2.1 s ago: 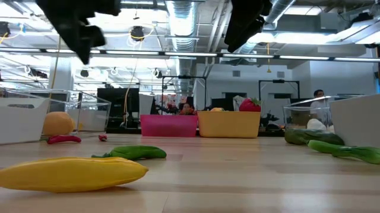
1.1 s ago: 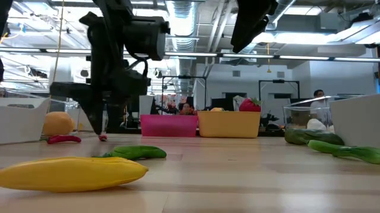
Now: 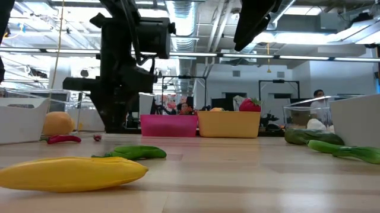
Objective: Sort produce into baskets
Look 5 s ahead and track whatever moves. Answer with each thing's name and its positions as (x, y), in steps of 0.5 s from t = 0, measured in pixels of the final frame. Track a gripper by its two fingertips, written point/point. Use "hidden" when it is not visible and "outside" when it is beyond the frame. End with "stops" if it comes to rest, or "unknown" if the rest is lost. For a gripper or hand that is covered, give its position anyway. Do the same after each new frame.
red chili pepper: (97, 138) (97, 138) (97, 138) (101, 136) (121, 129) (140, 121) (172, 102) (235, 47) (241, 39) stops
robot's left gripper: (118, 128)/(110, 130) (101, 133)/(91, 134) (103, 133)/(93, 135) (99, 137)/(89, 138) (94, 141)/(86, 142) (99, 139)/(99, 140) (187, 98)/(187, 98) (243, 36)/(243, 36) (247, 27)/(247, 26) stops
robot's right gripper: (236, 44)/(238, 51) (237, 43)/(238, 51) (237, 43)/(238, 51) (237, 43)/(238, 51) (237, 43)/(238, 51) (261, 38)/(260, 42) (270, 65)/(270, 72) (239, 63)/(241, 70) (231, 55)/(235, 61) (231, 55)/(232, 58) (232, 56)/(232, 57)

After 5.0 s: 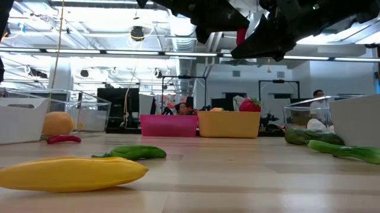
red chili pepper: (241, 37) (285, 43) (329, 50) (372, 56) hidden hidden hidden hidden hidden hidden hidden
robot's left gripper: (248, 25)/(248, 24) (246, 29)/(249, 21) (228, 55)/(228, 50) (184, 88)/(179, 85) (118, 104)/(111, 101) (65, 123)/(54, 123) (64, 132)/(56, 136) (65, 134)/(60, 138) (79, 131)/(73, 133) (86, 132)/(78, 136) (85, 134)/(77, 138)
robot's right gripper: (232, 56)/(232, 57) (249, 52)/(249, 53) (343, 50)/(342, 52) outside outside outside outside outside outside outside outside

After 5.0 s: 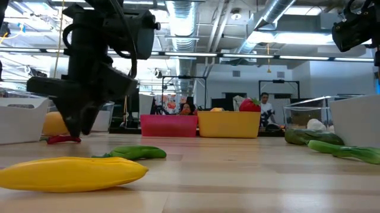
red chili pepper: (62, 139) (55, 139) (49, 140) (50, 140) (49, 140) (48, 140) (60, 135) (159, 90) (223, 48) (247, 19) (252, 13)
robot's left gripper: (85, 134)/(77, 138) (74, 141)/(66, 145) (76, 140)/(74, 140) (72, 141)/(68, 141) (80, 136)/(69, 140) (70, 144)/(61, 147) (71, 142)/(70, 142) (167, 97)/(167, 97) (251, 15)/(251, 15) outside outside
robot's right gripper: outside outside outside outside outside outside outside (303, 43)/(297, 51) (276, 36)/(273, 44) (250, 9)/(248, 18) (247, 13)/(247, 17)

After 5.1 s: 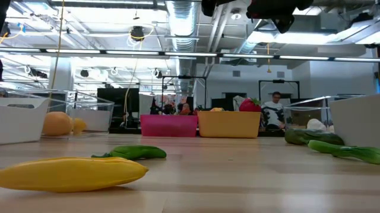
red chili pepper: (252, 13) (301, 32) (357, 55) hidden hidden hidden hidden hidden hidden hidden hidden
green chili pepper: (134, 153) (134, 153) (134, 153) (134, 153) (134, 153) (134, 153) (130, 152) (137, 146) (188, 103) (256, 35) (269, 17)
robot's left gripper: outside (254, 7)/outside (224, 54)/(225, 50) (193, 77)/(190, 71) (158, 83)/(151, 73) (156, 108)/(154, 98) (139, 167)/(136, 165) (139, 167)/(138, 167) (211, 104)/(211, 103) (279, 10)/(280, 9) outside
robot's right gripper: (247, 14)/(247, 17) (285, 35)/(284, 39) outside outside outside outside outside/(379, 85) (379, 74)/(373, 86) (328, 44)/(318, 60) (292, 17)/(283, 32) outside/(267, 11)

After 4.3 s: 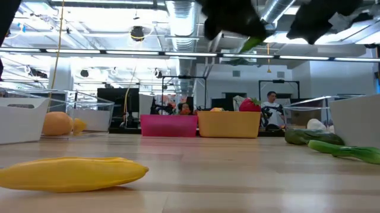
green chili pepper: (252, 41) (264, 23) (277, 5) (280, 2) (283, 7) (319, 28) (372, 56) hidden hidden hidden hidden
robot's left gripper: (264, 38)/(265, 37) outside outside outside outside (277, 13)/(286, 1) (257, 37)/(262, 29) (247, 34)/(243, 18) (171, 45)/(148, 25) (163, 46)/(155, 18) (136, 55)/(115, 34)
robot's right gripper: (298, 25)/(288, 39) (282, 7)/(273, 22) outside/(267, 6) outside/(269, 4) (280, 11)/(275, 17) (313, 48)/(310, 52) (379, 80)/(377, 82) outside/(379, 83) outside/(377, 83) (367, 65)/(364, 76) (363, 61)/(361, 73)

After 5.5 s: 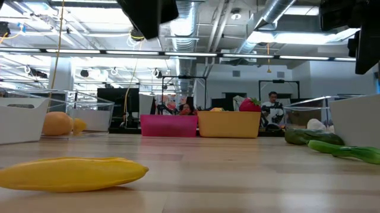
yellow banana: (71, 175) (71, 175) (70, 175) (66, 175) (69, 160) (87, 85) (66, 16) (15, 43) (1, 78) hidden hidden
robot's left gripper: (149, 35)/(133, 5) (113, 19)/outside (118, 102)/(87, 91) (124, 150)/(105, 164) (103, 178)/(88, 190) (101, 97)/(100, 97) (78, 24)/(78, 23) (30, 48)/(29, 48) outside outside (39, 77)/(34, 78)
robot's right gripper: (363, 61)/(361, 73) (357, 62)/(356, 74) (354, 65)/(353, 76) (355, 76)/(354, 86) (356, 76)/(355, 86) (355, 64)/(352, 77) (345, 10)/(336, 38) outside/(353, 6) outside outside outside/(285, 8)

